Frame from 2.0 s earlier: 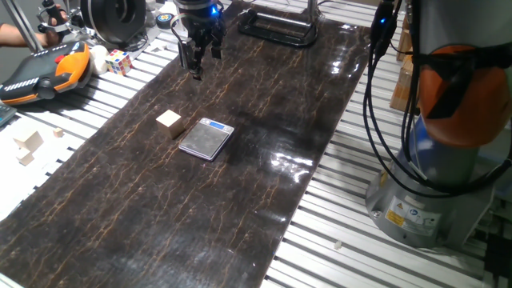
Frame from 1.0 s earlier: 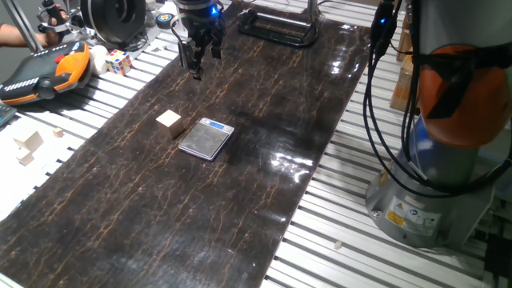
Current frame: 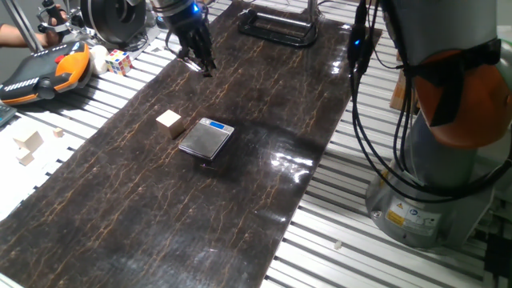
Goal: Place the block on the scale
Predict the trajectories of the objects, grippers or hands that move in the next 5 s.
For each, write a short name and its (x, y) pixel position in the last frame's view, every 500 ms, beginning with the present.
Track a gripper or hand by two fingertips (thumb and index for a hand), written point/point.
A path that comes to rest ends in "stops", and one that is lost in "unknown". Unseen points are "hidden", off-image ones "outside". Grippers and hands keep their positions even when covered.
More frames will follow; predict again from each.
human hand: (54, 24)/(65, 14) (54, 24)/(65, 14) (54, 23)/(64, 13) (51, 21)/(61, 12) (39, 11)/(47, 7) (29, 9)/(36, 4) (22, 8)/(28, 3) (17, 7)/(24, 3) (15, 3)/(23, 1) (17, 6)/(25, 2) (20, 9)/(28, 4)
gripper: (209, 74)/(213, 67) (211, 71)/(211, 71) (211, 71)/(211, 71) (211, 71)/(211, 71) (210, 72)/(210, 72) (210, 72)/(210, 72) (191, 79)/(191, 79) (174, 78)/(174, 78) (171, 78)/(173, 77) (164, 85)/(175, 76) (159, 96)/(175, 83)

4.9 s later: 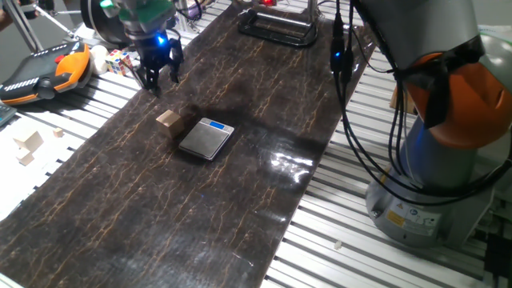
wooden block: (170, 124) (170, 124) (170, 124) (170, 124) (170, 124) (170, 124) (170, 124) (170, 124) (170, 124) (171, 122) (178, 114)
human hand: (18, 7)/(26, 2) (24, 15)/(34, 8) (25, 19)/(36, 11) (23, 16)/(33, 8) (21, 13)/(31, 6) (20, 12)/(29, 5) (20, 12)/(30, 6) (21, 13)/(30, 6) (21, 14)/(30, 7) (21, 12)/(30, 6) (20, 6)/(28, 2)
gripper: (160, 93)/(176, 81) (156, 107)/(177, 91) (157, 116)/(178, 98) (157, 119)/(180, 101) (157, 119)/(180, 101) (157, 119)/(180, 100) (157, 119)/(180, 100) (156, 122)/(179, 104) (157, 127)/(179, 110) (163, 127)/(176, 116) (167, 119)/(180, 107)

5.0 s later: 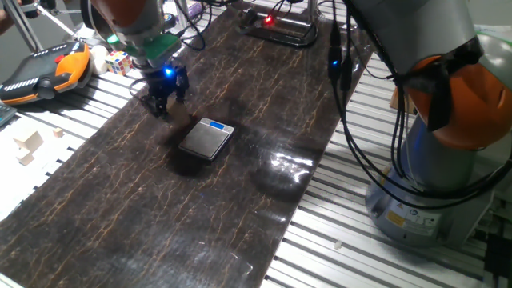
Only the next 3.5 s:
wooden block: (178, 114) (189, 118) (197, 126) (199, 129) (200, 132) stops
human hand: (20, 6)/(28, 2) (25, 6)/(33, 2) (29, 10)/(38, 4) (30, 11)/(39, 5) (31, 12)/(40, 5) (29, 11)/(39, 5) (25, 6)/(34, 2) outside
gripper: (167, 119)/(180, 107) (180, 122)/(192, 109) (190, 131)/(201, 118) (193, 133)/(203, 120) (194, 137)/(205, 124) (190, 139)/(206, 120) (183, 126)/(201, 106) (189, 101)/(198, 92)

